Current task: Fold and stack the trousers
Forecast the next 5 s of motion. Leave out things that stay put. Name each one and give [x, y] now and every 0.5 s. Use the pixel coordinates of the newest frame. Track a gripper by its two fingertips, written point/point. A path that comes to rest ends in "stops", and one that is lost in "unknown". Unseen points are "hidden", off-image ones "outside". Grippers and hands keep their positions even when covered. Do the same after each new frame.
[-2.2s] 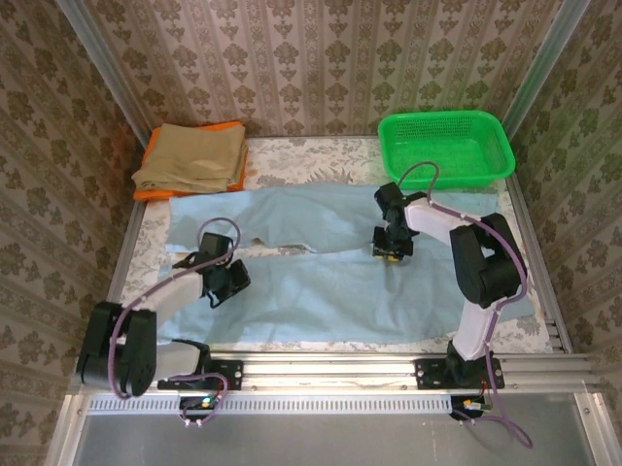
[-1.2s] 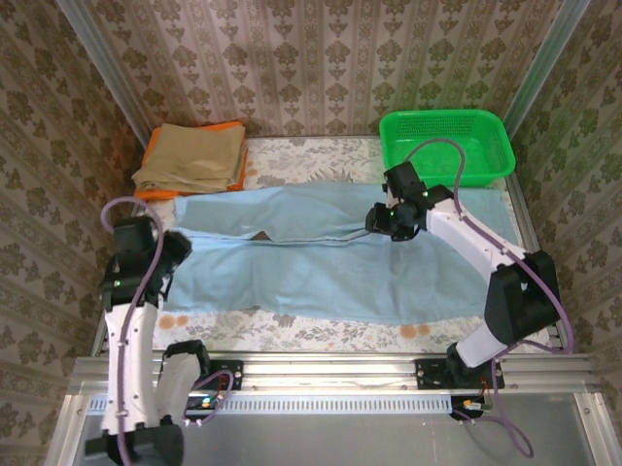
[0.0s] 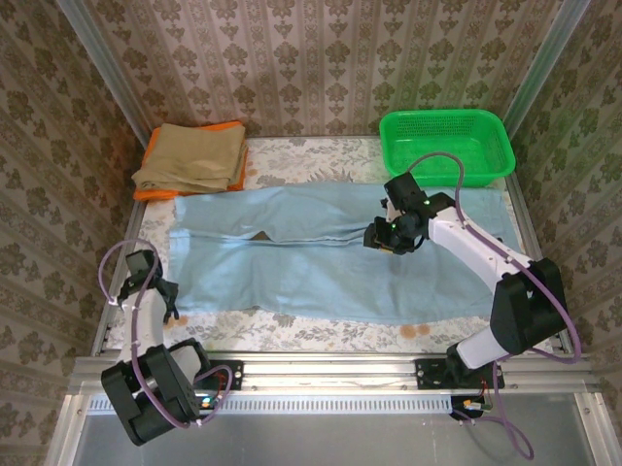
light blue trousers: [345, 252] [345, 252] [345, 253] [345, 253] [344, 252] [344, 250] [345, 249] [344, 247] [339, 238] [334, 244] [335, 250]
robot's left gripper: [160, 314]/[164, 299] [165, 314]/[169, 303] [166, 296]/[166, 295] [150, 277]/[150, 276] [143, 272]/[143, 271] [148, 264]/[148, 263] [149, 262]/[149, 261] [150, 261]/[150, 260] [134, 235]/[135, 234] [124, 234]/[124, 233] [128, 233]/[128, 232]
robot's right gripper: [368, 245]/[381, 248] [369, 243]/[383, 246] [381, 243]/[395, 247] [430, 249]/[445, 260] [482, 279]/[494, 301] [506, 307]/[509, 330] [512, 302]/[515, 316] [515, 295]/[515, 296] [523, 240]/[524, 241] [521, 220]/[521, 221] [522, 213]/[522, 214]

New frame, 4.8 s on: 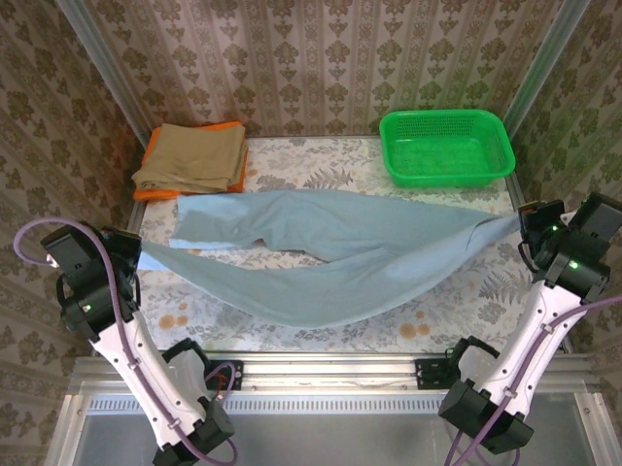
light blue trousers: [333, 251] [338, 249] [338, 242] [338, 238] [338, 234] [338, 231] [339, 228] [342, 228] stops
robot's left gripper: [129, 239]/[129, 238] [133, 224]/[133, 222] [132, 218]/[133, 217] [140, 203]/[141, 202] [145, 195]/[145, 194] [147, 180]/[147, 179] [158, 174]/[159, 173] [153, 187]/[166, 168] [159, 203]/[176, 179] [172, 255]/[187, 231] [180, 252]/[190, 232]
robot's right gripper: [526, 209]/[526, 210] [511, 235]/[512, 236] [516, 238]/[516, 239] [516, 221]/[516, 222] [515, 212]/[516, 212] [517, 208]/[517, 208] [509, 203]/[509, 203] [512, 197]/[518, 211] [435, 174]/[448, 185] [347, 239]/[369, 245] [396, 250]/[420, 262]

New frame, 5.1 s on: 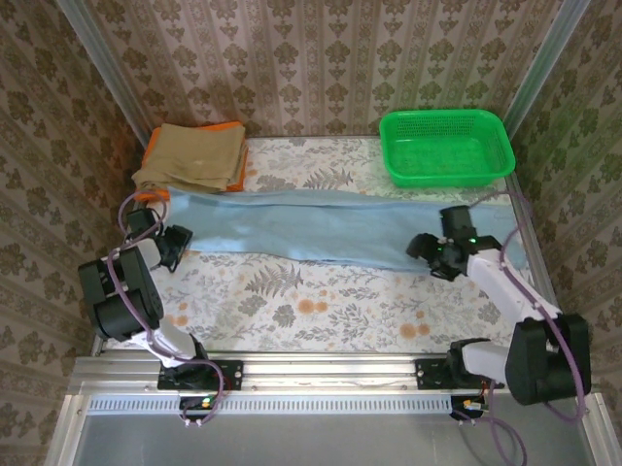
light blue trousers: [345, 228] [345, 228] [343, 228] [337, 233] [336, 250] [335, 260] stops
robot's left gripper: [182, 248]/[188, 236] [183, 238]/[184, 237] [181, 231]/[181, 230] [165, 220]/[166, 219] [158, 269]/[161, 258] [178, 229]/[193, 210] [251, 240]/[265, 228] [261, 220]/[275, 209] [300, 221]/[314, 212] [299, 214]/[312, 205] [222, 192]/[242, 176]
robot's right gripper: [413, 251]/[436, 266] [460, 264]/[474, 292] [471, 254]/[473, 258] [478, 253]/[479, 253] [482, 275]/[483, 278] [434, 227]/[441, 234] [371, 214]/[372, 214] [366, 200]/[368, 200] [366, 226]/[368, 226] [373, 215]/[374, 215] [351, 210]/[363, 209]

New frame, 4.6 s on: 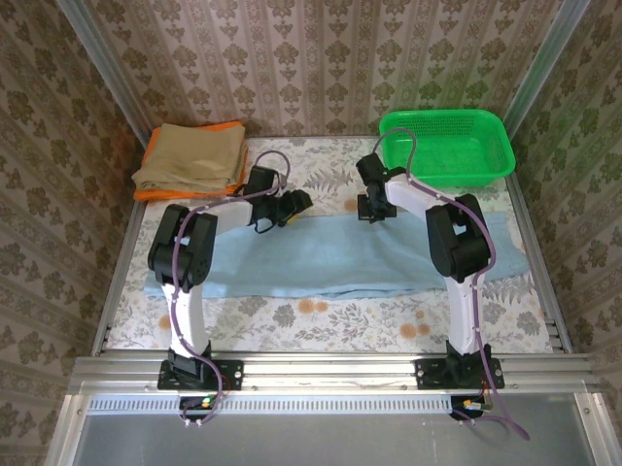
light blue trousers: [336, 256] [336, 256] [336, 256] [337, 257] [340, 257] [345, 256] [369, 254] [381, 254] [392, 255] [398, 255] [399, 255]
robot's left gripper: [297, 214]/[310, 205] [187, 198]/[208, 180] [153, 249]/[180, 235] [158, 252]/[182, 244] [178, 246]/[179, 246] [197, 236]/[198, 235] [258, 219]/[259, 218] [304, 217]/[305, 215] [333, 219]/[334, 218] [361, 227]/[370, 215] [326, 205]/[351, 186]
robot's right gripper: [373, 215]/[374, 215] [333, 214]/[345, 212] [327, 253]/[347, 249] [332, 249]/[353, 246] [342, 239]/[363, 237] [369, 249]/[389, 249] [377, 255]/[397, 256] [385, 255]/[405, 257] [392, 251]/[412, 255] [397, 251]/[419, 255] [382, 241]/[404, 244]

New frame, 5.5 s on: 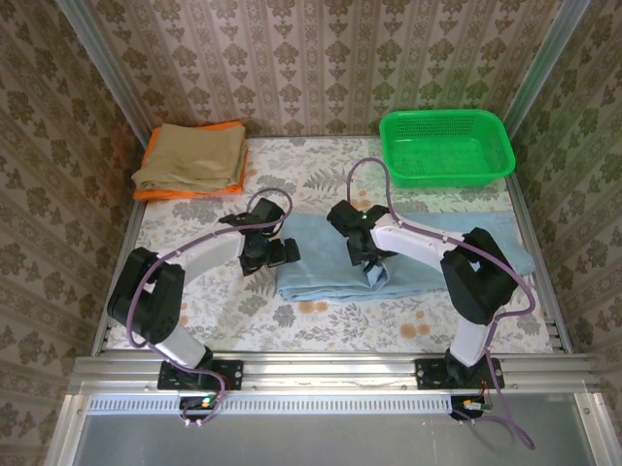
light blue trousers: [399, 255] [399, 255] [399, 255] [400, 255] [401, 255] [363, 252] [305, 242] [284, 234] [303, 233] [317, 231] [321, 229]
robot's left gripper: [260, 268]/[292, 258] [260, 268]/[292, 260] [268, 263]/[292, 257] [276, 261]/[291, 255] [300, 259]/[305, 258] [272, 247]/[273, 246] [188, 218]/[190, 217] [229, 198]/[231, 197] [299, 199]/[301, 198] [338, 194]/[340, 193] [360, 213]/[361, 213]
robot's right gripper: [364, 254]/[388, 247] [411, 268]/[434, 266] [384, 252]/[406, 253] [388, 259]/[408, 262] [388, 259]/[407, 262] [391, 251]/[412, 256] [401, 244]/[422, 251] [385, 249]/[404, 254] [369, 243]/[387, 247] stops

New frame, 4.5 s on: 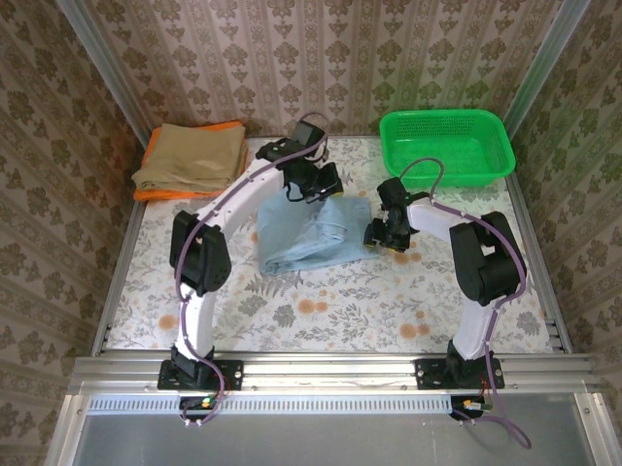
light blue trousers: [317, 231] [321, 229] [325, 227] [328, 226] [326, 227] [319, 218] [310, 195] [291, 169] [254, 145] [229, 138] [231, 141]
robot's left gripper: [338, 194]/[340, 193] [360, 214]/[362, 213] [346, 212]/[376, 200] [266, 198]/[294, 186] [267, 237]/[293, 229] [278, 244]/[279, 243] [269, 206]/[272, 206] [259, 158]/[261, 158] [215, 132]/[217, 131] [219, 106]/[220, 105] [196, 120]/[197, 118]
robot's right gripper: [369, 244]/[387, 248] [369, 244]/[387, 248] [382, 240]/[402, 245] [378, 223]/[401, 230] [366, 235]/[385, 241] [352, 234]/[368, 242] [346, 236]/[361, 245] [352, 244]/[367, 253] [355, 247]/[370, 255] [358, 247]/[374, 255] [359, 249]/[375, 257]

